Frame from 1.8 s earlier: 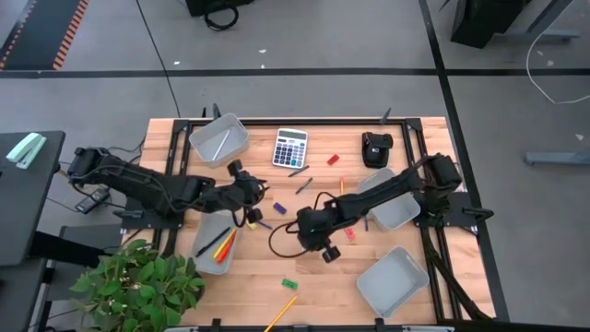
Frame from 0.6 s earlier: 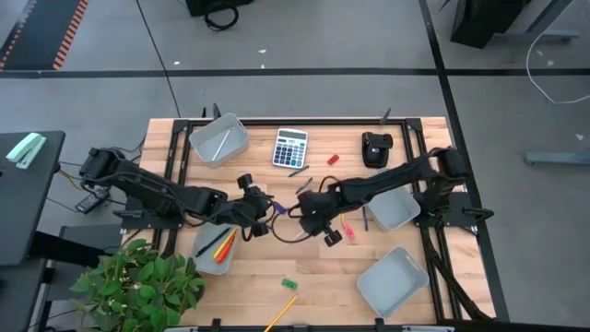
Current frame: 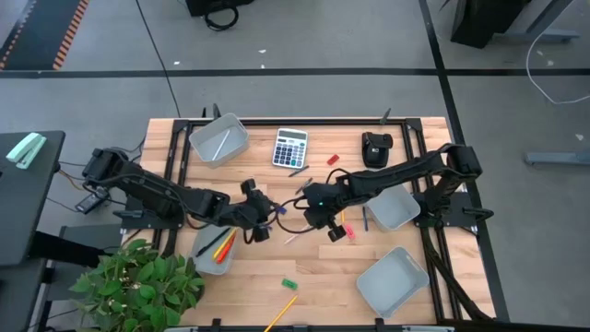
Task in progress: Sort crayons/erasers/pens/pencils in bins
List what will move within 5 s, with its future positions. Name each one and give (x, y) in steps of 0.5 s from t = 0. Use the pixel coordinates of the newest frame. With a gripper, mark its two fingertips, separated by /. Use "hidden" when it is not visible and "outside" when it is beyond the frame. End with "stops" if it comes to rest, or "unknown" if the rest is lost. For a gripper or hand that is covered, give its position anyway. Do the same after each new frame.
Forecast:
robot's left gripper: (277, 204)/(278, 208) (294, 215)/(296, 222) (290, 220)/(291, 225) (287, 220)/(288, 225) (286, 220)/(287, 225) (284, 220)/(285, 225) (284, 220)/(285, 225) (284, 221)/(285, 225) (287, 222)/(288, 226) stops
robot's right gripper: (311, 224)/(310, 223) (319, 228)/(318, 227) (313, 222)/(312, 221) (310, 227)/(308, 222) (315, 226)/(314, 225) (311, 225)/(311, 224) (320, 226)/(319, 223) stops

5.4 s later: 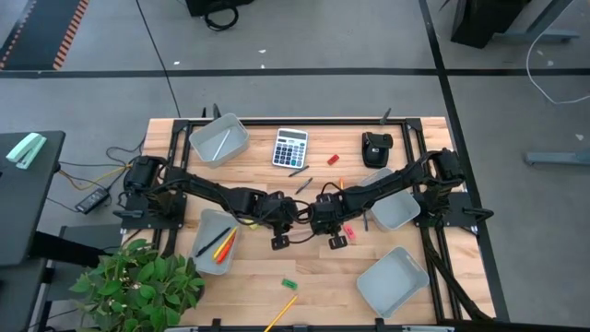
pale pink pencil: (297, 231) hidden hidden hidden hidden hidden hidden (242, 217) (230, 224) (223, 232) (223, 237)
robot's left gripper: (293, 224)/(293, 227) (293, 226)/(293, 230) (291, 224)/(292, 234) (290, 222)/(292, 232) (288, 224)/(289, 230) (286, 228)/(287, 230) (271, 220)/(272, 222) (239, 219)/(240, 221) (220, 232)/(221, 233) (212, 238)/(216, 241) (226, 218)/(231, 224)
robot's right gripper: (323, 229)/(322, 227) (314, 228)/(314, 226) (316, 227)/(315, 225) (312, 225)/(312, 223) (312, 224)/(311, 222) (313, 224)/(310, 217) (327, 204)/(325, 193) (328, 208)/(327, 197) (330, 211)/(329, 200) (328, 213)/(327, 203) (303, 215)/(303, 204)

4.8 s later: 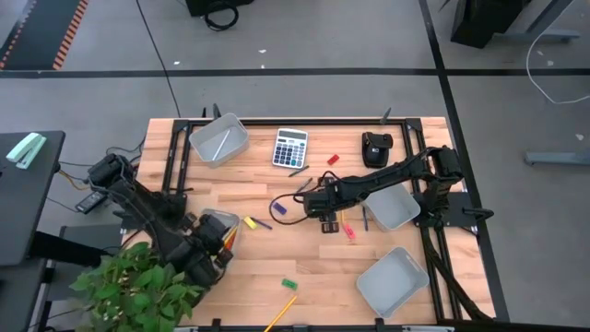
purple eraser: (279, 208) (279, 208) (279, 208) hidden hidden hidden hidden hidden hidden hidden (310, 194)
robot's left gripper: (217, 229)/(223, 235) (247, 210)/(251, 216) (263, 214)/(265, 221) (263, 218)/(266, 224) (262, 223)/(265, 229) (262, 224)/(264, 231) (262, 224)/(264, 231) (262, 224)/(264, 231) (261, 224)/(264, 230) (261, 225)/(264, 231) (262, 216)/(265, 223)
robot's right gripper: (320, 213)/(319, 203) (290, 215)/(291, 205) (284, 211)/(286, 204) (279, 215)/(280, 208) (282, 210)/(283, 204) (284, 209)/(284, 203) (285, 208)/(286, 198) (285, 207)/(286, 203) (306, 195)/(306, 192) (345, 174)/(345, 172) (337, 196)/(338, 190)

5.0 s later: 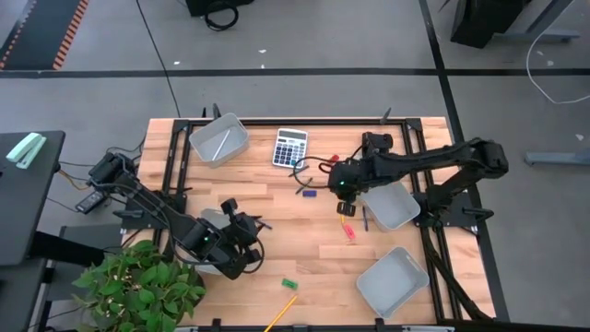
pink eraser: (349, 232) hidden hidden hidden hidden hidden hidden hidden hidden (378, 190) (378, 190)
robot's left gripper: (262, 216)/(265, 223) (266, 204)/(269, 210) (272, 209)/(275, 215) (272, 213)/(275, 219) (278, 204)/(280, 210) (295, 219)/(296, 223) (295, 217)/(295, 220) (297, 202)/(297, 203) (308, 206)/(308, 207) (303, 203)/(303, 204) (299, 202)/(299, 203)
robot's right gripper: (337, 196)/(338, 190) (351, 230)/(354, 223) (348, 236)/(351, 230) (346, 233)/(348, 230) (363, 206)/(363, 205) (386, 197)/(388, 194) (382, 194)/(388, 185) (367, 190)/(372, 180) (341, 185)/(343, 174) (320, 192)/(319, 181) (316, 199)/(315, 189)

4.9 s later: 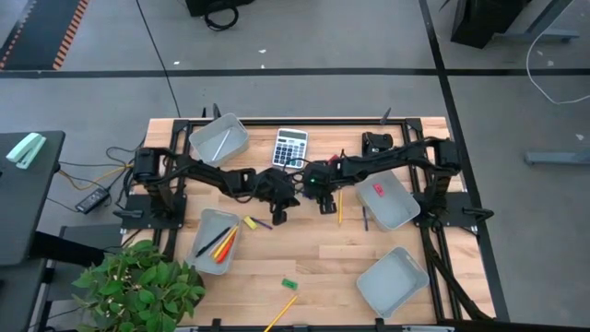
purple eraser: (310, 194) hidden (310, 194) (310, 194) (309, 193) (309, 193) (322, 188) (335, 184) (348, 183) (362, 196) (377, 208)
robot's right gripper: (316, 198)/(314, 188) (314, 197)/(314, 189) (314, 197)/(314, 193) (316, 195)/(316, 193) (311, 196)/(311, 190) (311, 198)/(312, 190) (312, 197)/(313, 192) (321, 193)/(322, 188) (351, 183)/(353, 179) (380, 193)/(383, 188) (366, 182)/(371, 172)

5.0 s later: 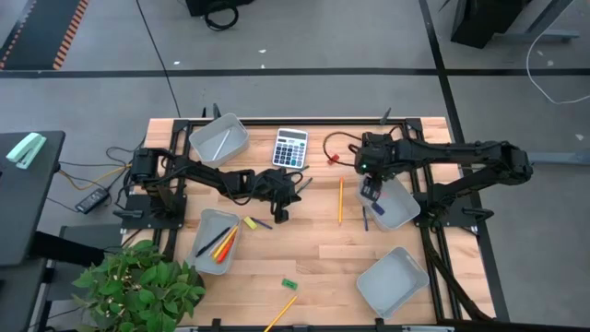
red eraser: (333, 160) hidden hidden hidden hidden hidden hidden hidden hidden (381, 199) hidden
robot's left gripper: (301, 199)/(301, 199) (302, 198)/(302, 199) (302, 198)/(302, 199) (302, 198)/(302, 200) (302, 198)/(302, 200) (302, 198)/(302, 199) (301, 199)/(301, 199) (301, 200)/(301, 201) (301, 203)/(302, 203) (300, 196)/(301, 199) (299, 183)/(301, 188)
robot's right gripper: (366, 182)/(371, 172) (331, 160)/(330, 151) (331, 162)/(329, 154) (335, 165)/(332, 157) (334, 164)/(332, 157) (336, 159)/(336, 158) (354, 170)/(354, 168) (381, 190)/(381, 188) (381, 199)/(384, 192) (350, 200)/(352, 193) (339, 209)/(339, 203)

